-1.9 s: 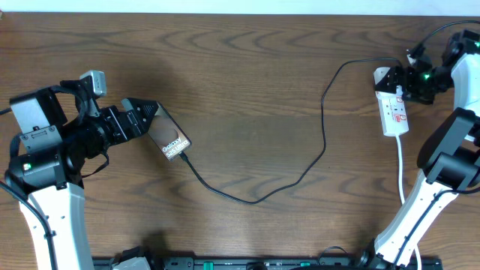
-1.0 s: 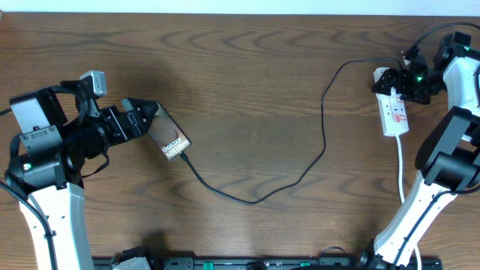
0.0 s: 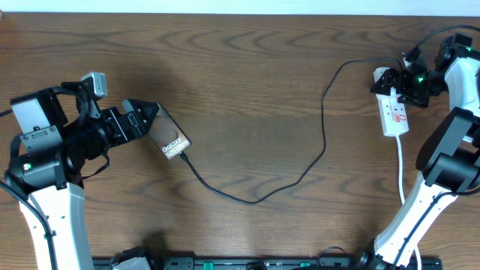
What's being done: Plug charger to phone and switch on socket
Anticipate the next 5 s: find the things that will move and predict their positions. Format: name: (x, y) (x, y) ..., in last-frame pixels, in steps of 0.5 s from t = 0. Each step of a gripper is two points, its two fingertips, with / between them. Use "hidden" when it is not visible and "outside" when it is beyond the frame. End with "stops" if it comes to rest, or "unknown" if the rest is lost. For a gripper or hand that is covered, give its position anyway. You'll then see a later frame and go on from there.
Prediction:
robot's left gripper: (131, 113)/(159, 106) (131, 113)/(159, 105) (131, 113)/(159, 105) (131, 113)/(159, 105) (131, 113)/(159, 105) (129, 145)/(161, 133) (127, 122)/(170, 130) (119, 134)/(164, 143) (123, 142)/(166, 150) (136, 152)/(174, 157) (135, 153)/(173, 158)
robot's right gripper: (372, 90)/(397, 100) (378, 86)/(404, 99) (444, 50)/outside (459, 53)/outside stops

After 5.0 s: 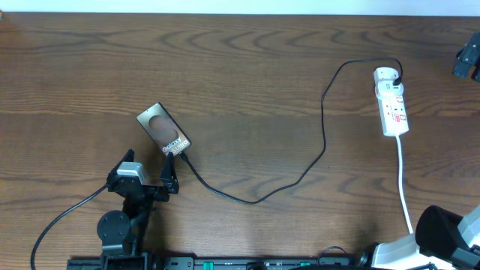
robot's right gripper: (459, 54)/outside (459, 54)/outside (461, 53)/outside (444, 17)/outside (386, 62)/(438, 62) (365, 121)/(410, 121) (347, 152)/(387, 152) stops

